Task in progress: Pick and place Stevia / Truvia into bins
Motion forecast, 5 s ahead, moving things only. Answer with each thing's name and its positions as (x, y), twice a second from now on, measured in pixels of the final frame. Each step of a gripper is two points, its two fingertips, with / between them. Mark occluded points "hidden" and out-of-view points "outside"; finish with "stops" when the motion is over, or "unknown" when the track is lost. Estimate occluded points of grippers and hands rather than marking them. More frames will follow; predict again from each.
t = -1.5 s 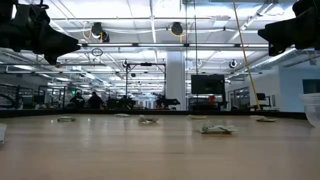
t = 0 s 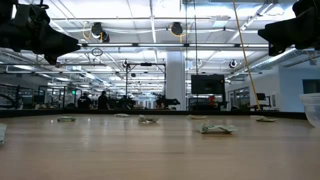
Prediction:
robot's left gripper: (80, 46)/(78, 41) (80, 46)/(78, 41) (80, 46)/(78, 41) (80, 47)/(78, 41) (80, 47)/(78, 41) (80, 46)/(78, 41) (80, 46)/(78, 41) (80, 44)/(78, 37) (81, 46)/(80, 41) (80, 33)/(80, 26) (93, 19)/(95, 15)
robot's right gripper: (266, 34)/(260, 38) (266, 34)/(260, 38) (266, 34)/(260, 38) (266, 34)/(260, 38) (266, 34)/(260, 38) (266, 34)/(260, 38) (266, 34)/(260, 38) (265, 31)/(260, 36) (258, 20)/(255, 24) (237, 41)/(237, 43) (242, 85)/(242, 87)

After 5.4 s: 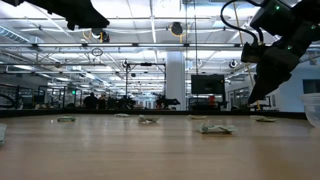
sweetener packet: (263, 119) (263, 119) (266, 119) (266, 119) (257, 103) hidden hidden hidden hidden hidden hidden
robot's left gripper: (107, 26)/(110, 23) (112, 27)/(115, 25) (112, 28)/(115, 26) (112, 28)/(115, 26) (112, 28)/(115, 26) (112, 28)/(115, 26) (112, 28)/(115, 25) (112, 27)/(115, 25) (112, 27)/(115, 25) (116, 32)/(119, 29) (120, 75)/(125, 74)
robot's right gripper: (253, 93)/(253, 95) (258, 105)/(259, 105) (264, 111)/(265, 111) (264, 111)/(265, 111) (253, 97)/(253, 97) (295, 31)/(295, 31) outside outside outside outside outside

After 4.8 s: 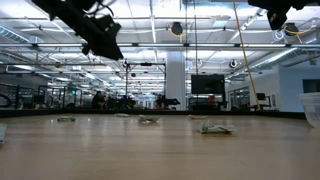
sweetener packet: (122, 116) (122, 116) (122, 116) (122, 116) (121, 116) (118, 109) (38, 73) hidden hidden hidden hidden
robot's left gripper: (119, 60)/(123, 59) (118, 96)/(123, 94) (115, 114)/(121, 112) (114, 114)/(120, 113) (113, 117)/(116, 116) (114, 103)/(114, 103) (47, 56)/(47, 56) outside outside outside outside
robot's right gripper: outside/(249, 0) (255, 27)/(255, 27) (250, 61)/(250, 62) (251, 61)/(251, 65) (251, 62)/(251, 65) (251, 62)/(251, 65) (247, 53)/(248, 56) (245, 51)/(246, 53) (243, 38)/(245, 40) (247, 28)/(249, 31) (245, 28)/(247, 30)

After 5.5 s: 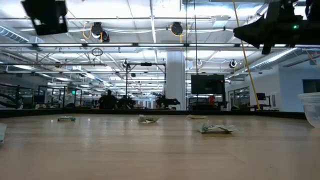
sweetener packet: (217, 129) (217, 129) (217, 129) (217, 129) (217, 129) (217, 129) (217, 129) (217, 129) (215, 128) (206, 127) (207, 122)
robot's left gripper: (56, 29)/(54, 22) (23, 94)/(9, 83) outside outside outside outside outside outside outside outside outside
robot's right gripper: (236, 32)/(237, 35) (236, 30)/(237, 33) (242, 15)/(243, 19) (246, 9)/(247, 13) (218, 26)/(218, 28) (204, 52)/(202, 55) (187, 54)/(183, 57) (202, 83)/(195, 87) (209, 105)/(195, 110) (201, 110)/(190, 111) (188, 106)/(186, 106)

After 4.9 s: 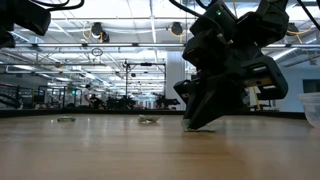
sweetener packet: (198, 126) (243, 107) (288, 89) hidden hidden hidden hidden hidden hidden hidden hidden
robot's left gripper: outside outside (11, 78)/(8, 77) (52, 74)/(50, 73) (94, 66)/(92, 64) (106, 71)/(106, 70) (72, 84)/(72, 85) (68, 84)/(66, 86) (62, 109)/(57, 111) (70, 115)/(67, 116) (63, 123)/(62, 124)
robot's right gripper: (194, 110)/(190, 111) (183, 83)/(183, 83) (274, 64)/(274, 64) outside outside outside (265, 46)/(263, 49) (230, 57)/(229, 59) (212, 63)/(214, 64) stops

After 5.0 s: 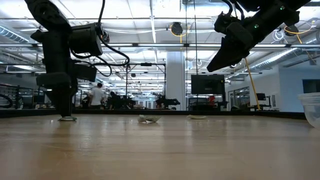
sweetener packet: (67, 119) (62, 96) hidden hidden hidden hidden hidden hidden hidden hidden hidden
sweetener packet: (197, 117) (197, 117) (197, 117) (197, 117) (197, 117) (197, 117) (197, 117) (197, 117) (202, 102) (242, 78) (290, 75)
robot's left gripper: (63, 123)/(62, 124) (60, 93)/(60, 93) outside outside outside outside (50, 79)/(49, 77) (69, 76)/(68, 74) (77, 75)/(75, 73) (77, 74)/(76, 72) (87, 70)/(86, 68)
robot's right gripper: (212, 64)/(213, 67) (212, 64)/(213, 67) (211, 69)/(212, 71) (201, 53)/(201, 56) (201, 56)/(202, 59) (197, 85)/(198, 86) (197, 109)/(199, 108) (199, 111)/(201, 110) (200, 107)/(200, 107) (244, 62)/(244, 62) (317, 59)/(317, 59)

